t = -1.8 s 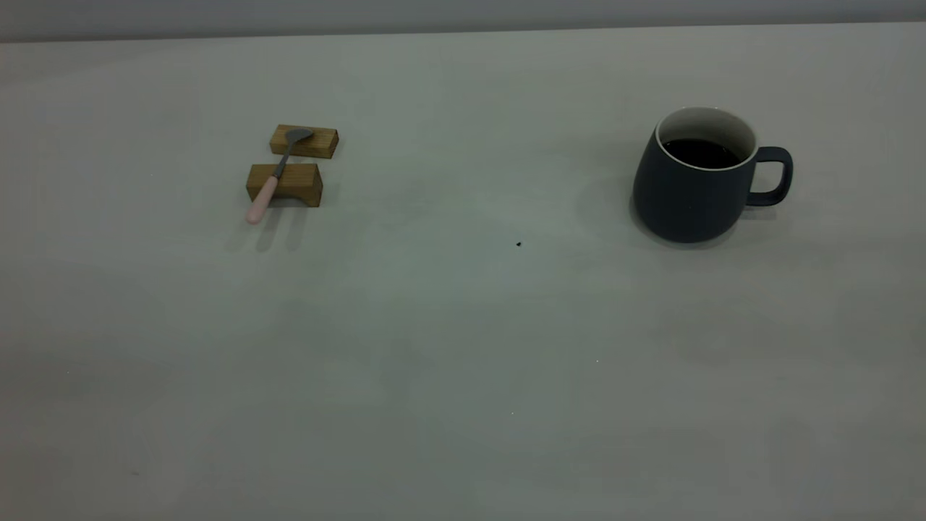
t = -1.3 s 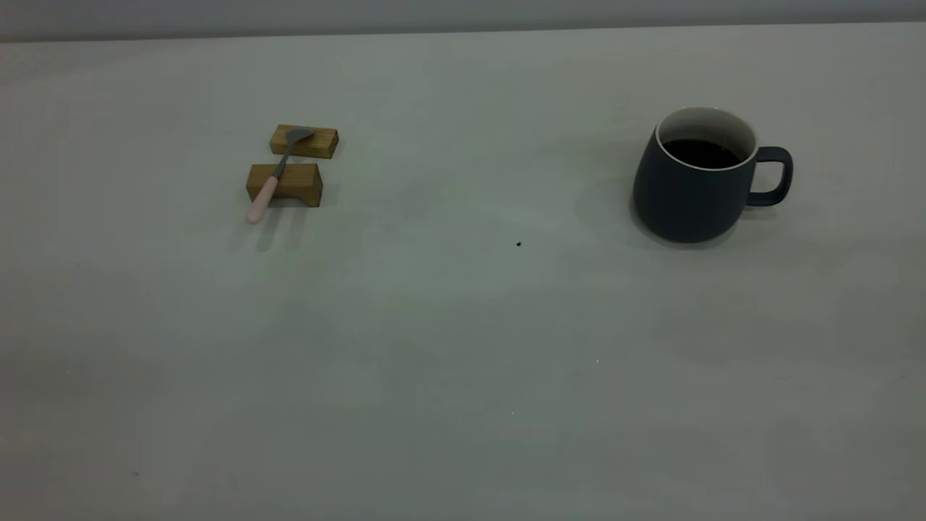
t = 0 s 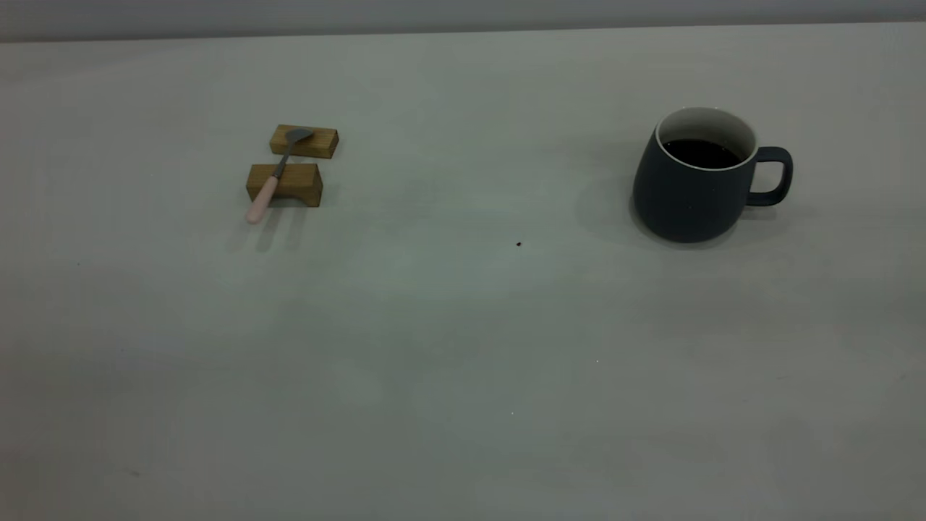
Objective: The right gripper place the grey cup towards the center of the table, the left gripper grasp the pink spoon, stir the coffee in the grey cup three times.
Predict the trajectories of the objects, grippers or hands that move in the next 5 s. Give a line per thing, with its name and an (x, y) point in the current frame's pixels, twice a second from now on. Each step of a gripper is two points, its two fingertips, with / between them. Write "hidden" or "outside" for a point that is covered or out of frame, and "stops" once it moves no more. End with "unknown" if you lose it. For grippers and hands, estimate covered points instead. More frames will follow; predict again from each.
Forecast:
dark grey cup of coffee: (702, 175) (702, 175) (702, 175) (702, 175) (702, 175) (686, 175) (610, 175) (509, 170) (485, 169) stops
robot's right gripper: outside outside (852, 60)/(880, 26) (781, 116)/(779, 78) (779, 162)/(775, 118) (766, 212)/(763, 170) (691, 220)/(685, 174) (561, 201)/(558, 154) (538, 141)/(556, 111) outside/(677, 7) outside

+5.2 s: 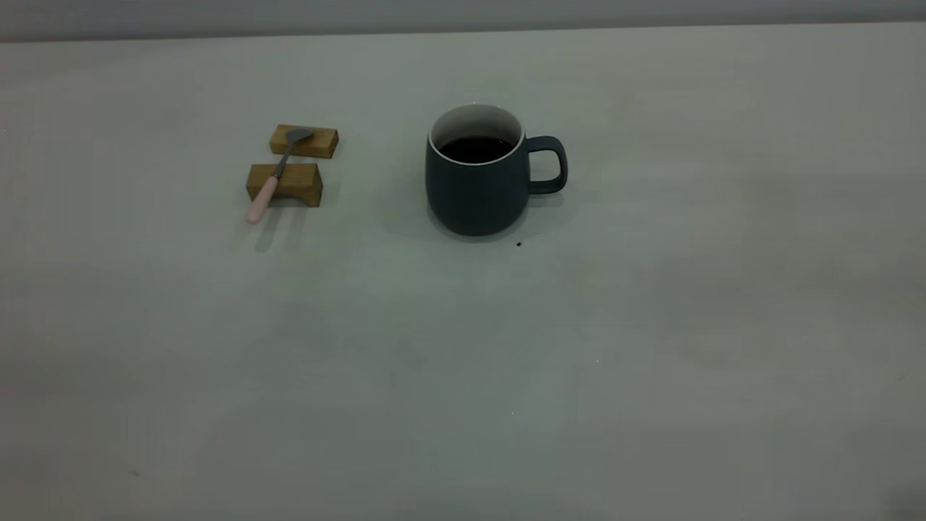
pink-handled spoon: (278, 175) (278, 175) (278, 175) (278, 175) (278, 175) (278, 175) (278, 175) (278, 175) (276, 171) (267, 146) (354, 27)
robot's left gripper: outside outside outside outside outside outside (147, 119)/(216, 107) (229, 191)/(290, 183) (250, 236)/(299, 231) (267, 200)/(279, 198) (371, 54)/(381, 42)

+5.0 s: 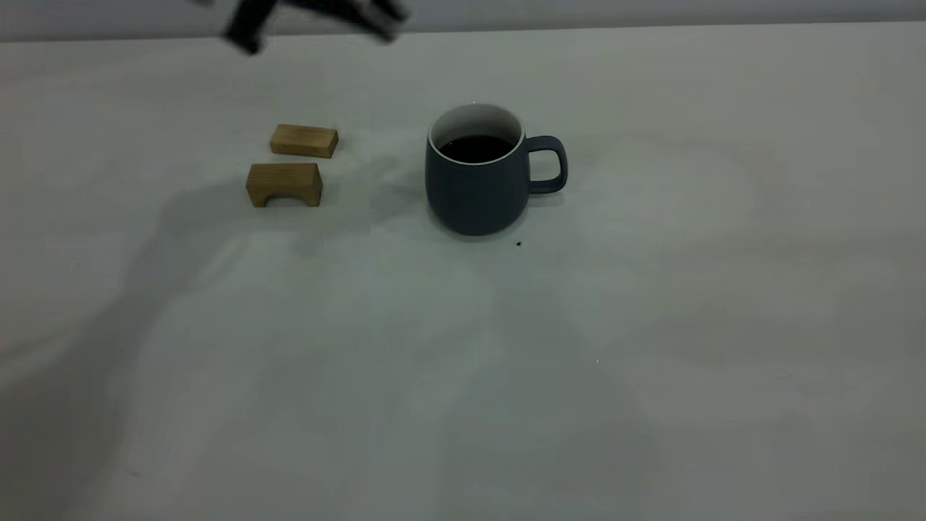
pink-handled spoon: (362, 17) (455, 22) (461, 68) (468, 113) (512, 106) (525, 117) (491, 106) (516, 112) (507, 114) (506, 119) (502, 129)
robot's left gripper: (389, 40)/(398, 26) outside (528, 24)/(523, 19) (525, 83)/(520, 77) (568, 67)/(563, 60) (582, 94)/(579, 87) (546, 70)/(542, 64) (575, 88)/(573, 81) (544, 75)/(541, 68) (586, 96)/(584, 87) (530, 98)/(530, 89)

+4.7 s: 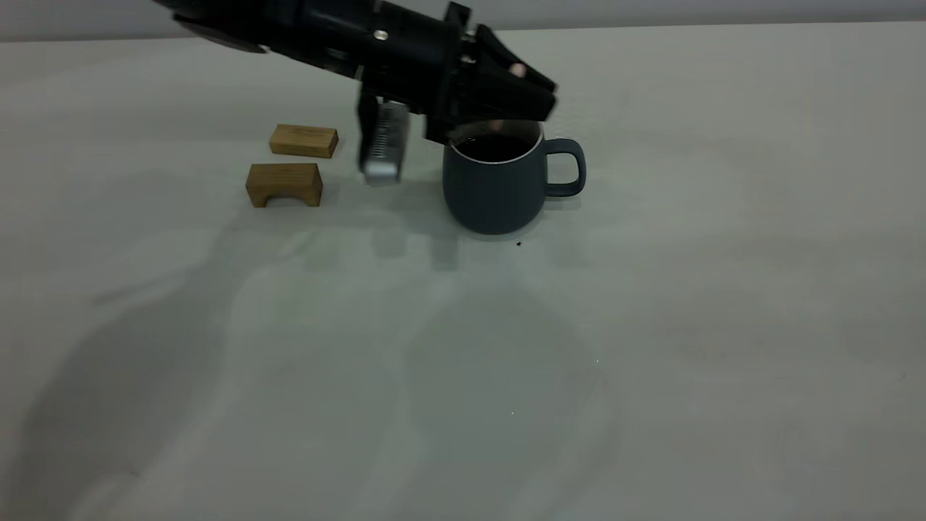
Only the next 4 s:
pink-handled spoon: (496, 129) (506, 130) (517, 131) stops
robot's left gripper: (550, 106)/(550, 97) (530, 103)/(530, 88) (447, 155)/(490, 101) outside outside outside outside stops

